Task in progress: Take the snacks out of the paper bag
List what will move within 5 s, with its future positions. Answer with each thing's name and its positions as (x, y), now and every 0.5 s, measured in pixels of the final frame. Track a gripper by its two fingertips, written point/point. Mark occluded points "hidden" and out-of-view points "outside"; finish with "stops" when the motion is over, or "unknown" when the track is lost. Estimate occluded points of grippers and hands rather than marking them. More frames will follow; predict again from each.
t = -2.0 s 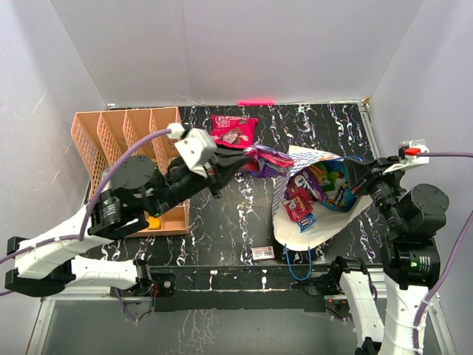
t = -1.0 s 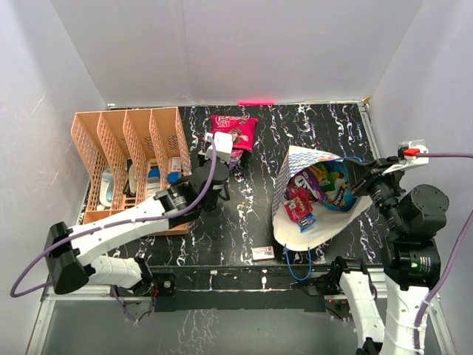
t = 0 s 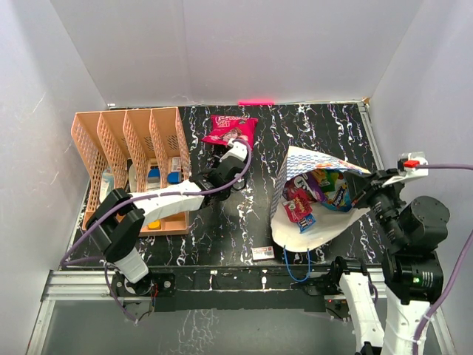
robot's left gripper: (216, 170)/(216, 170) (212, 180)/(212, 180) (206, 180)/(207, 180) (210, 172)/(230, 177) (265, 220)/(276, 230) (300, 216)/(313, 227) (306, 214)/(319, 221) (297, 199)/(315, 205) (298, 205)/(304, 207) stops
robot's right gripper: (346, 169)/(346, 169) (343, 189)/(343, 189) (340, 186)/(341, 186) (339, 184)/(339, 184) (340, 173)/(341, 173) (340, 169)/(341, 169) (343, 164)/(343, 164) stops

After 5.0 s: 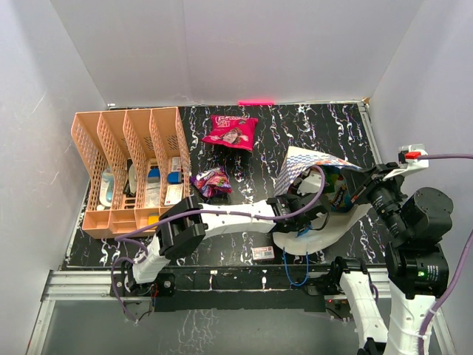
small red snack packet: hidden hidden (310, 195) (249, 152) hidden hidden (231, 159) stops
robot's left gripper: (298, 206)/(304, 208) (304, 211)/(304, 211) (303, 197)/(303, 197) (245, 154)/(245, 154) (230, 154)/(230, 154) (233, 168)/(233, 168) (228, 162)/(233, 169) (225, 140)/(243, 152) (294, 209)/(299, 230) (313, 235)/(314, 246) (308, 228)/(309, 238)
robot's right gripper: (343, 166)/(344, 166) (343, 166)/(344, 166) (343, 168)/(344, 168) (353, 168)/(354, 168) stops

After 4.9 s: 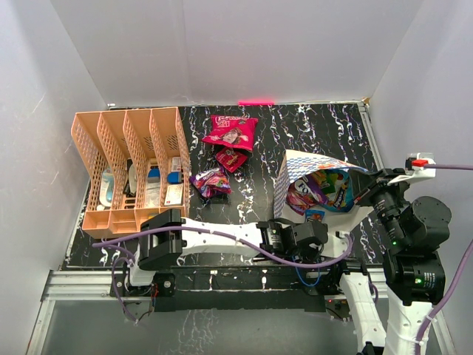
blue M&M's packet: (313, 223) (313, 223) (315, 217) (313, 192) (262, 165) (221, 153) hidden hidden (217, 159) stops
robot's left gripper: (308, 230)/(309, 239) (307, 223)/(309, 235) (308, 225)/(308, 225) (305, 201)/(305, 201) (245, 178)/(245, 178) (226, 162)/(226, 162) (225, 156)/(225, 156) (219, 161)/(228, 167) (239, 139)/(252, 152) (311, 212)/(315, 234) (312, 214)/(308, 231)

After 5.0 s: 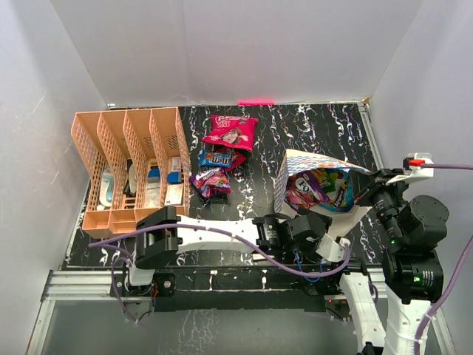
purple Fox's berries packet: (305, 192) (305, 192) (306, 191) (307, 191) hidden (306, 205) (301, 212) (268, 190) (238, 177) (224, 210) (218, 226)
robot's left gripper: (312, 213)/(308, 231) (315, 189)/(312, 209) (314, 189)/(313, 208) (316, 188)/(316, 195) (315, 191)/(315, 191) (310, 194)/(310, 194) (305, 195)/(305, 195) (277, 165)/(277, 165) (216, 149)/(216, 149) (218, 191)/(218, 191) (201, 208)/(217, 206)

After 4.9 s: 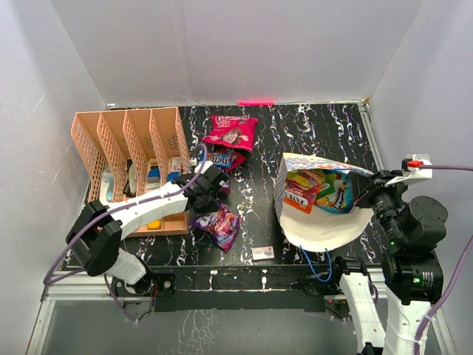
orange Fox's fruits packet: (303, 190) (303, 190) (303, 190) (303, 190) (303, 191) (302, 191) (300, 188) (305, 191) (314, 201) (302, 187) (232, 133)
green snack packet: (323, 185) (323, 185) (323, 185) (323, 185) (323, 185) hidden hidden (323, 185) (323, 186) (319, 188) (313, 186)
robot's left gripper: (208, 208)/(211, 208) (215, 173)/(236, 171) (278, 190)/(292, 208) (314, 212)/(326, 239) (314, 198)/(328, 209) (301, 186)/(318, 195) (305, 180)/(311, 183) (311, 188)/(312, 188) (317, 202)/(318, 203) (303, 191)/(303, 193) (243, 146)/(245, 147)

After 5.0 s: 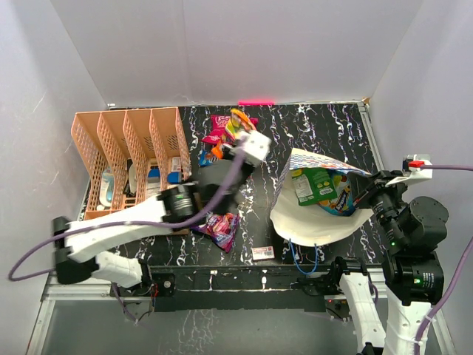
orange Fox's fruits packet: (232, 133) (211, 175) (209, 194) (210, 211) (210, 212) (209, 208) stops
robot's left gripper: (243, 147)/(245, 148) (213, 180)/(214, 181) (213, 202)/(214, 203) (212, 200)/(227, 210) (254, 174)/(271, 189) (316, 212)/(329, 227) (315, 201)/(328, 210) (313, 186)/(332, 197) (316, 181)/(333, 190) (322, 185)/(322, 185) (314, 189)/(315, 189)

